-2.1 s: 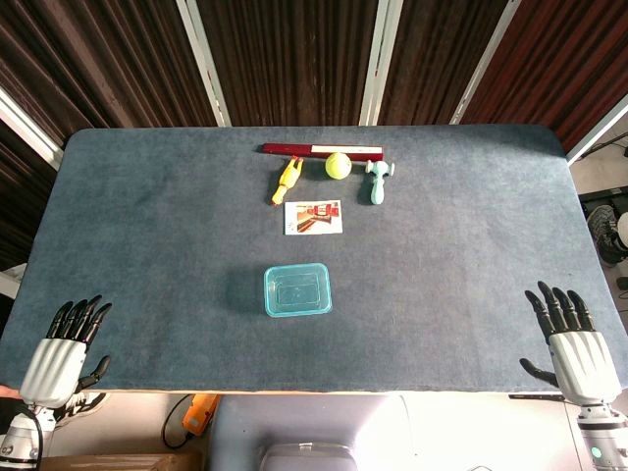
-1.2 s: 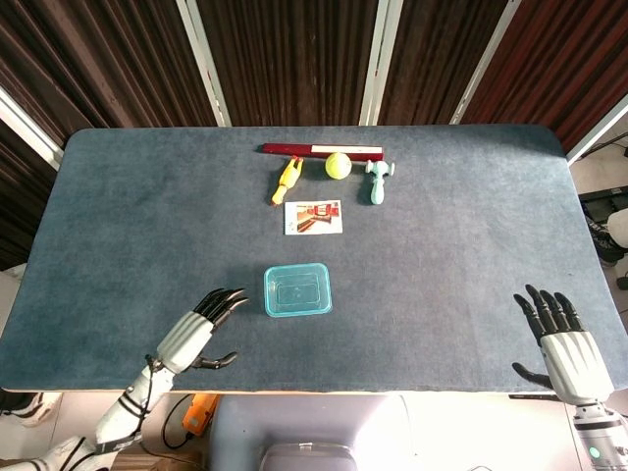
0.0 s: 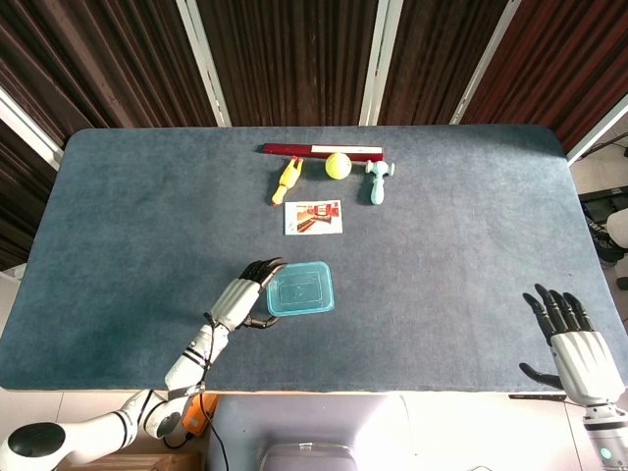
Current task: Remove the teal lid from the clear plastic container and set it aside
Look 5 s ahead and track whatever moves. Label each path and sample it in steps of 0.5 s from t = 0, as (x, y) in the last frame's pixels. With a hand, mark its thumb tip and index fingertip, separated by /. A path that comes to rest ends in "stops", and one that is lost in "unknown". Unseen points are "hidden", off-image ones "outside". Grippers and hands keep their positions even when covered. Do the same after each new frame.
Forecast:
teal lid: (300, 288) (301, 287) (306, 289) (310, 309) (313, 335) stops
clear plastic container: (300, 289) (301, 287) (306, 290) (310, 310) (313, 336) stops
left robot hand: (278, 317)/(286, 264) (286, 315)/(292, 263) (292, 317)/(299, 276) (295, 337)/(304, 306) (295, 362)/(307, 332) stops
right robot hand: (520, 364)/(524, 293) (521, 364)/(525, 293) (520, 365)/(522, 294) (502, 363)/(497, 295) (446, 360)/(425, 303) (380, 366)/(355, 330) (349, 371)/(334, 350) (341, 367)/(330, 351) (341, 366)/(331, 349) (342, 364)/(332, 346) (343, 359)/(333, 340)

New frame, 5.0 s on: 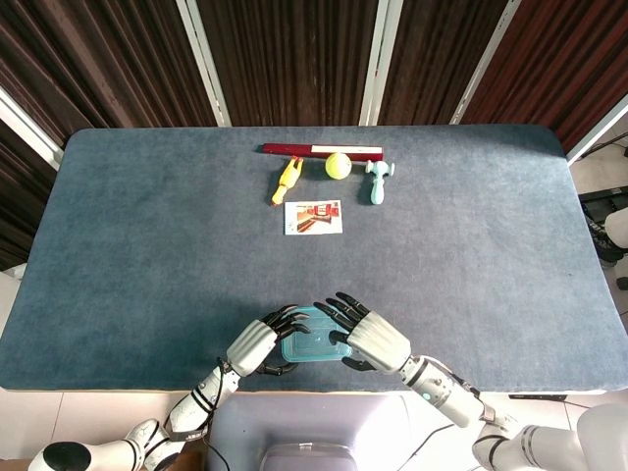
teal lid: (317, 333) (317, 332) (318, 335) (318, 332) (320, 327) (340, 313) (383, 275) (375, 269) (370, 289) (377, 303) (379, 305)
clear plastic container: (316, 335) (317, 335) (317, 339) (317, 339) (318, 342) (325, 352) stops
left robot hand: (298, 362)/(310, 332) (297, 364)/(311, 333) (298, 367)/(312, 335) (296, 365)/(310, 326) (292, 360)/(306, 312) (279, 349)/(290, 300) (241, 337)/(248, 288) (215, 329)/(219, 280) (202, 322)/(204, 274) (177, 327)/(175, 278) (121, 344)/(119, 293)
right robot hand: (343, 359)/(333, 340) (342, 353)/(331, 335) (340, 352)/(328, 336) (339, 350)/(328, 337) (340, 343)/(330, 331) (355, 321)/(348, 311) (395, 280)/(391, 269) (384, 272)/(377, 260) (380, 294)/(357, 271) (424, 325)/(387, 282) (502, 342)/(491, 282)

